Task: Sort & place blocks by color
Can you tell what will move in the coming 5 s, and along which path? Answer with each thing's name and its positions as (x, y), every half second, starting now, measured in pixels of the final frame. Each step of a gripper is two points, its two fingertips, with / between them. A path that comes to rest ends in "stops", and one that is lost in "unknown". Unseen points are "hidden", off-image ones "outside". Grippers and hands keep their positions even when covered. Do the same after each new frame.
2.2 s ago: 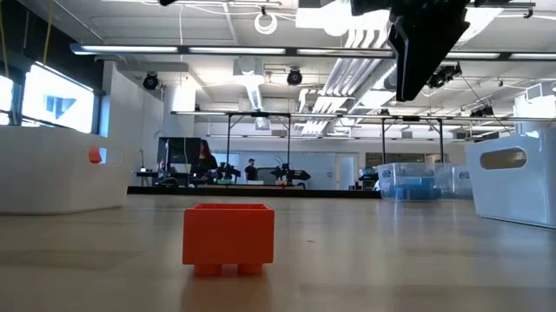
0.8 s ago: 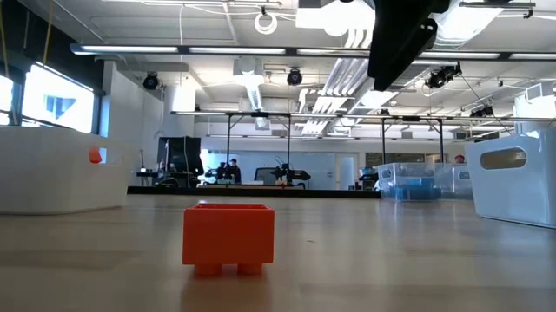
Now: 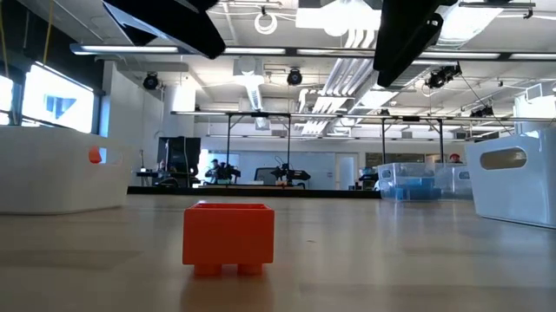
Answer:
red toy block: (228, 239) (228, 239) (228, 239) (227, 236) (211, 219) (157, 163) (102, 107) hidden hidden hidden hidden
robot's left gripper: (250, 85)/(254, 62) (267, 112)/(279, 83) (270, 208)/(284, 220) (277, 259)/(287, 288) (252, 238)/(249, 253) (193, 118)/(190, 123) (114, 95)/(113, 100) (68, 138)/(66, 142) (65, 154)/(62, 160) (69, 155)/(68, 163) (104, 121)/(98, 118)
robot's right gripper: (379, 72)/(383, 86) (379, 73)/(383, 86) (378, 71)/(382, 85) (378, 71)/(382, 85) (378, 72)/(381, 86) (381, 74)/(381, 86) (370, 77)/(370, 86) (351, 81)/(356, 90) (350, 85)/(356, 93) (357, 88)/(360, 94) (387, 103)/(384, 102)

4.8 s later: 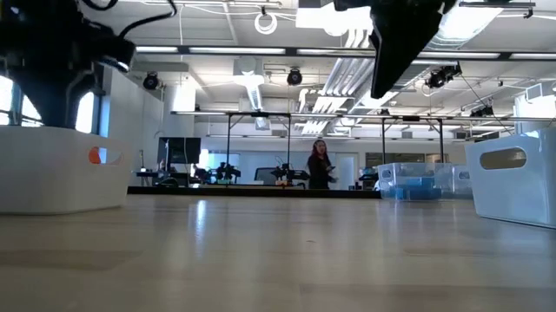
robot's left gripper: (76, 143)/(71, 145) (152, 74)/(141, 53) (198, 19)/outside (201, 51)/(188, 27) (179, 47)/(164, 25) (152, 48)/(133, 28) (140, 64)/(119, 47) (141, 66)/(122, 55) stops
robot's right gripper: (375, 98)/(373, 99) (400, 91)/(396, 90) (416, 73)/(415, 80) (427, 75)/(424, 89) (435, 44)/(425, 64) (444, 63)/(432, 81) (459, 61)/(443, 81) stops

